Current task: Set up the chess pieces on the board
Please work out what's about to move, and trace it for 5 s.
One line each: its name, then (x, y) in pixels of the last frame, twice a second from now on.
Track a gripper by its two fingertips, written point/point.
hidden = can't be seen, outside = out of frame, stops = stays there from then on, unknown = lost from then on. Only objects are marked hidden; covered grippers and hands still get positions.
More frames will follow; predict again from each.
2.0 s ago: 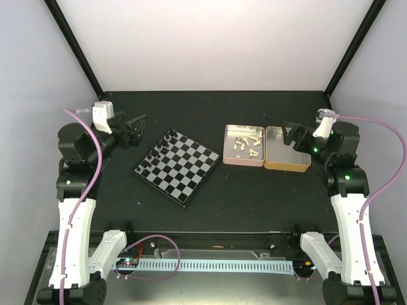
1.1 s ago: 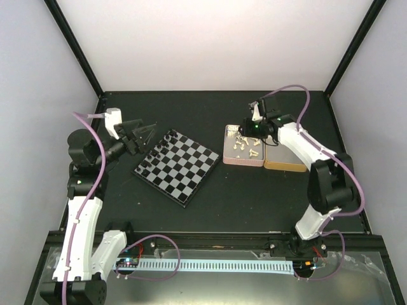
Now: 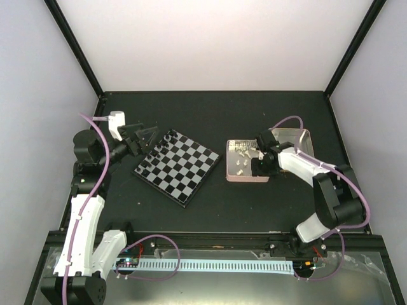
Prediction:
pink tin tray: (247, 161) (251, 167) stops
white chess piece: (245, 163) hidden hidden hidden hidden hidden hidden hidden (215, 159) stops
robot's left gripper: (143, 126)/(158, 129) (143, 127)/(158, 131) (143, 129)/(159, 131) (143, 129)/(159, 132) (144, 130)/(160, 132) (144, 131)/(160, 133) (144, 132)/(160, 134) (144, 142)/(160, 142) (145, 146)/(161, 145) stops
robot's right gripper: (253, 172)/(263, 173) (253, 168)/(262, 168) (245, 168)/(249, 167) (245, 164)/(251, 164) (245, 162)/(252, 161) (245, 164)/(248, 164) (241, 158)/(243, 158) (213, 154)/(215, 154) (212, 155)/(214, 155) (211, 156)/(218, 154) (210, 153)/(218, 151)

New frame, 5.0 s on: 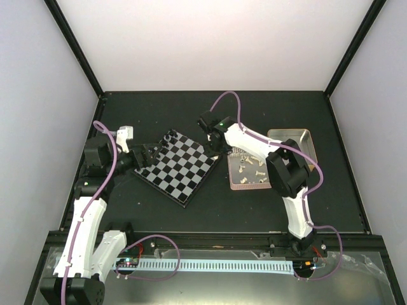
white chess piece: (249, 161) (249, 161) (249, 161) (249, 161) (249, 161) hidden hidden (229, 151) (209, 148) (207, 147) (208, 143)
robot's left gripper: (145, 147)/(161, 146) (145, 147)/(161, 146) (145, 147)/(161, 146) (145, 147)/(161, 146) (152, 149)/(167, 150) (157, 150)/(171, 153) (160, 152)/(174, 155) (178, 159)/(190, 165) (198, 156)/(209, 162) (205, 149)/(211, 152) (207, 147)/(208, 148)
robot's right gripper: (211, 153)/(218, 151) (215, 157)/(217, 157) (213, 155)/(216, 154) (212, 155)/(220, 152) (245, 155)/(252, 155) (246, 161)/(253, 161) (247, 158)/(249, 158) (229, 146)/(231, 147) (209, 142)/(209, 144) (208, 143)/(208, 146) (207, 137)/(206, 144)

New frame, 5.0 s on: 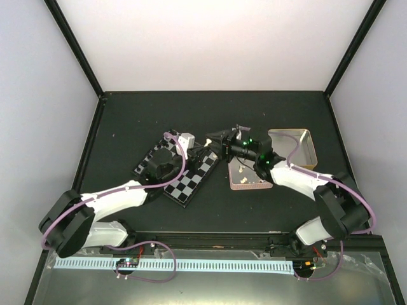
white chess piece: (208, 142) (210, 146) (212, 148) (211, 148) hidden (211, 146) (205, 156) (206, 166) stops
robot's left gripper: (207, 147)/(208, 148) (208, 149)/(210, 151) (208, 152)/(211, 154) (206, 146)/(212, 151) (208, 145)/(210, 148) (208, 147)/(209, 148) (198, 153)/(199, 153) (204, 162)/(205, 162) (204, 167)/(206, 168) (205, 165)/(206, 166) (202, 164)/(207, 166)
robot's right gripper: (206, 136)/(206, 144) (203, 143)/(205, 145) (207, 146)/(207, 147) (207, 144)/(207, 145) (207, 142)/(207, 144) (208, 140)/(208, 148) (236, 140)/(247, 147) (251, 143)/(266, 148) (251, 144)/(266, 149) stops

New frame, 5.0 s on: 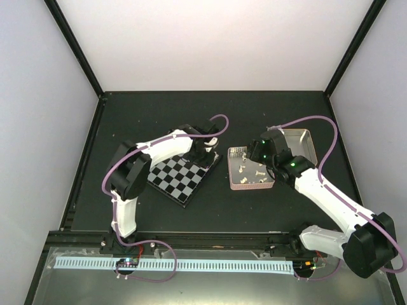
white chess pawn: (241, 169) (241, 169) hidden hidden hidden hidden hidden hidden hidden (207, 152) (207, 152)
robot's left gripper: (202, 164)/(207, 166) (196, 150)/(207, 153) (172, 139)/(186, 141) (156, 133)/(174, 135) (153, 134)/(172, 137) (152, 134)/(171, 137) (151, 134)/(171, 137) (151, 134)/(171, 137) (151, 134)/(171, 137) (154, 134)/(173, 138) (158, 135)/(177, 139)
robot's right gripper: (248, 145)/(263, 151) (244, 156)/(255, 158) (237, 167)/(243, 167) (240, 167)/(241, 167) (234, 154)/(234, 154) (209, 145)/(210, 145) (205, 148)/(205, 148) (206, 150)/(207, 149) (203, 147)/(210, 145) (239, 151)/(246, 151) (239, 161)/(245, 161)

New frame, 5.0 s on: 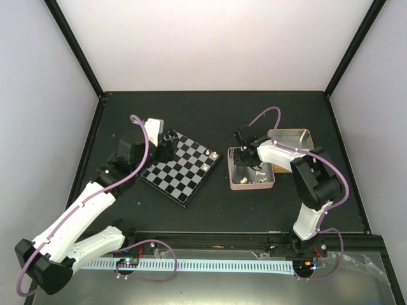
robot's left gripper: (158, 135)/(177, 139) (160, 136)/(179, 140) (166, 136)/(184, 140) (197, 149)/(209, 155) (225, 152)/(234, 160) (235, 147)/(239, 152) (235, 147)/(240, 152) (236, 148)/(239, 152) (236, 151)/(237, 152) (233, 156)/(234, 157) (231, 153)/(234, 157)
robot's right gripper: (239, 161)/(245, 161) (241, 160)/(244, 160) (240, 161)/(242, 161) (231, 148)/(232, 149) (236, 147)/(237, 148) (236, 146)/(236, 148) (237, 146)/(237, 148) (238, 145)/(237, 147) (236, 142)/(237, 150) (233, 151)/(234, 152) (231, 150)/(232, 151)

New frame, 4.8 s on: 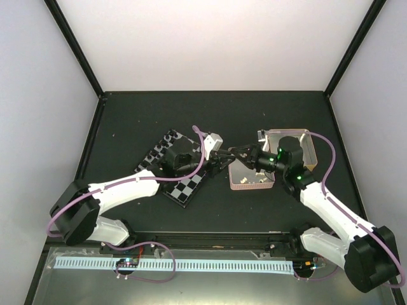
white chess pawn: (230, 150) hidden hidden hidden hidden hidden (202, 158) stops
white chess pawn: hidden hidden hidden (244, 156) (244, 156) (244, 156) hidden hidden hidden hidden (226, 146)
robot's left gripper: (231, 153)/(235, 158) (231, 152)/(232, 153) (210, 144)/(212, 145) (203, 154)/(204, 154) (200, 160)/(202, 161) (200, 158)/(203, 159) (196, 150)/(205, 153) (185, 145)/(196, 148) stops
robot's right gripper: (231, 151)/(232, 152) (232, 148)/(232, 150) (243, 143)/(251, 151) (250, 149)/(262, 156) (250, 150)/(263, 157) (250, 151)/(263, 157) (246, 150)/(257, 154) (239, 155)/(246, 156) (240, 155)/(244, 155) (240, 158)/(243, 158) (240, 155)/(243, 154)

